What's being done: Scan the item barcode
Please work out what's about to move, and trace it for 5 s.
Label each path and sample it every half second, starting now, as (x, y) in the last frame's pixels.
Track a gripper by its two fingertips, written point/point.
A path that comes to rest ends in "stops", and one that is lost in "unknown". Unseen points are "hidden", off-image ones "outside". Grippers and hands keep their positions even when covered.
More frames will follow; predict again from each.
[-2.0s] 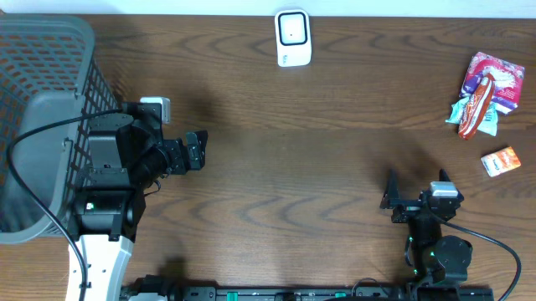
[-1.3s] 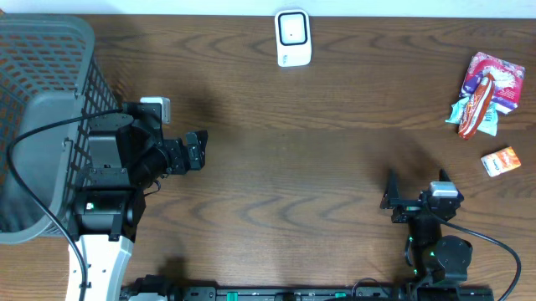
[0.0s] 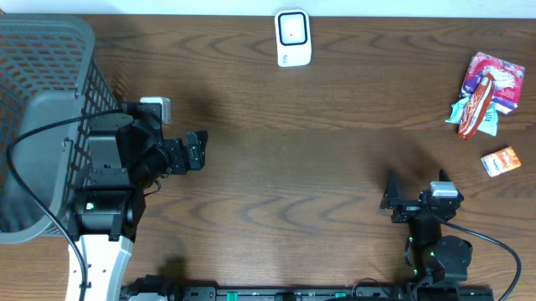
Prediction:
robot's left gripper: (164, 131)/(205, 133) (164, 131)/(205, 133) (164, 131)/(205, 133) (164, 131)/(205, 133) (164, 131)/(205, 133) (163, 141)/(205, 142) (162, 169)/(204, 178) (161, 186)/(204, 196) (159, 172)/(204, 185) (162, 165)/(205, 177) (152, 162)/(196, 169)

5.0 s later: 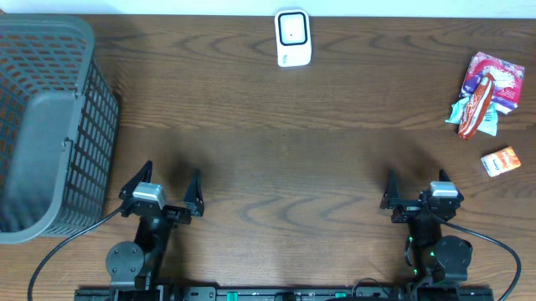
robot's left gripper: (152, 162)/(196, 169) (152, 164)/(194, 168) (153, 169)/(195, 172) (151, 168)/(195, 173) (138, 171)/(183, 170) stops

